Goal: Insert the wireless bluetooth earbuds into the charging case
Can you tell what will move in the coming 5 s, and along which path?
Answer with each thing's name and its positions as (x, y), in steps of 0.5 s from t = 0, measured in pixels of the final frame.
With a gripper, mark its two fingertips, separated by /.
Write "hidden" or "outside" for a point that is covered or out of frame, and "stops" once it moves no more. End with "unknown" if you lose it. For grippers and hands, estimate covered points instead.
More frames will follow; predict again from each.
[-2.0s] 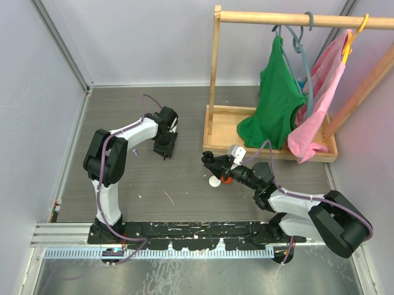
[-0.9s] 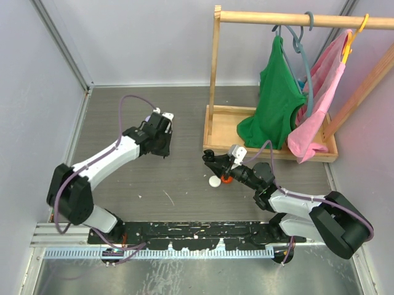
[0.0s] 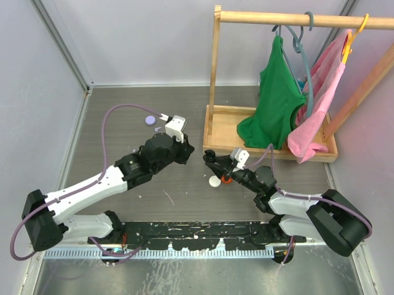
robot's left gripper: (190, 146)/(193, 147) (197, 145)/(200, 147) (204, 150)/(206, 152) (205, 150)/(207, 153) (206, 151)/(209, 153) (206, 150)/(208, 153) (206, 150)/(209, 153) (207, 151)/(209, 153) (206, 153)/(209, 156) (204, 154)/(208, 158) (203, 153)/(208, 158)

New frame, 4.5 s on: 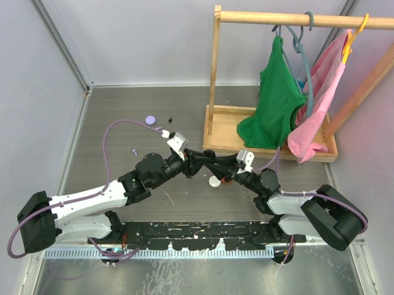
black earbud: (171, 119) (171, 119) (171, 119) (171, 119) hidden hidden hidden hidden (170, 122) (170, 133) (175, 160)
robot's left gripper: (204, 154)/(208, 158) (202, 153)/(208, 158) (197, 151)/(206, 158) (191, 149)/(203, 157) (172, 138)/(186, 142) (162, 125)/(175, 124) (163, 120)/(171, 118) (167, 119)/(173, 117) (169, 119)/(172, 118) (171, 128)/(173, 128) (177, 158)/(179, 159)

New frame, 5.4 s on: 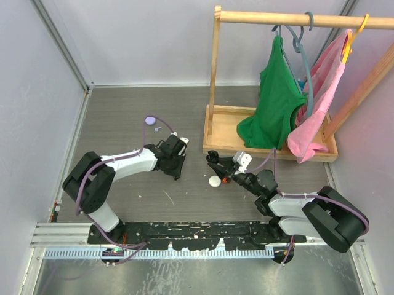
robot's left gripper: (177, 175)/(179, 175) (170, 175)/(177, 177) (163, 176)/(170, 178) (165, 173)/(173, 173) (166, 177)/(172, 177) (167, 176)/(173, 176) (169, 176)/(172, 176) (169, 169)/(172, 169) (175, 155)/(178, 156) (194, 152)/(196, 154) (207, 153)/(209, 156)

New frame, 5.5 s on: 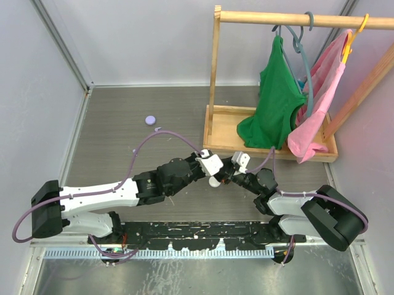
robot's left gripper: (208, 154)/(210, 157) (208, 155)/(210, 158) (208, 156)/(210, 160) (208, 157)/(210, 160) (208, 159)/(210, 162) (207, 161)/(210, 165) (205, 159)/(210, 165) (193, 147)/(202, 156) (192, 149)/(202, 158) (196, 153)/(206, 163) (198, 155)/(208, 165)

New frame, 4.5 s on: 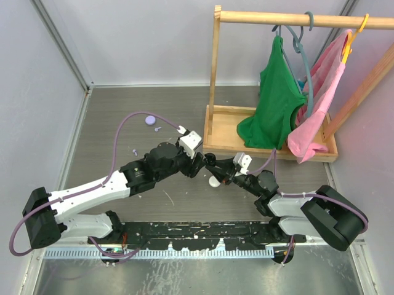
black charging case: (209, 159) (209, 159) (209, 159) (209, 160) (208, 161) (208, 161) (207, 162) (205, 165) (202, 166) (198, 164) (202, 167)
robot's left gripper: (196, 153)/(205, 162) (198, 155)/(207, 165) (193, 148)/(203, 157) (192, 151)/(201, 160) (196, 153)/(205, 162) (199, 154)/(208, 163) (196, 152)/(206, 161) (203, 159)/(209, 166) (204, 160)/(207, 169) (180, 152)/(192, 159) (142, 157)/(160, 156)
robot's right gripper: (206, 165)/(209, 160) (206, 165)/(209, 160) (206, 165)/(209, 160) (205, 166)/(207, 161) (204, 167)/(207, 161) (204, 167)/(207, 162) (203, 169)/(206, 163) (201, 172)/(203, 167) (199, 171)/(201, 165) (194, 166)/(196, 162) (201, 173)/(205, 171)

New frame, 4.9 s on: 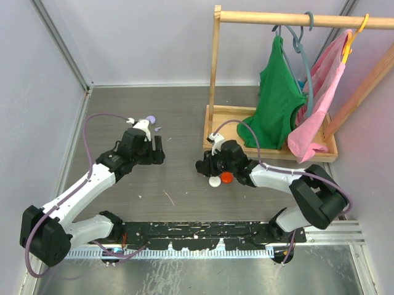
black charging case: (201, 166) (209, 170) stops
purple charging case: (150, 120) (150, 120) (150, 120) (150, 120) (150, 120) (154, 124) (163, 133) (184, 145) hidden hidden (199, 151)
robot's left gripper: (147, 155)/(164, 155) (137, 159)/(154, 156) (137, 141)/(154, 137) (141, 118)/(155, 114) (144, 120)/(156, 118) (147, 125)/(156, 123) (155, 130)/(164, 126) (178, 141)/(187, 139) (193, 148)/(202, 147) (197, 146)/(206, 145) (187, 145)/(202, 148)
robot's right gripper: (199, 171)/(203, 169) (206, 174)/(213, 172) (205, 165)/(220, 157) (210, 168)/(226, 158) (209, 166)/(226, 157) (209, 166)/(225, 156) (207, 165)/(222, 154) (202, 161)/(216, 149) (197, 155)/(208, 145) (199, 152)/(204, 147) (198, 153)/(201, 149)

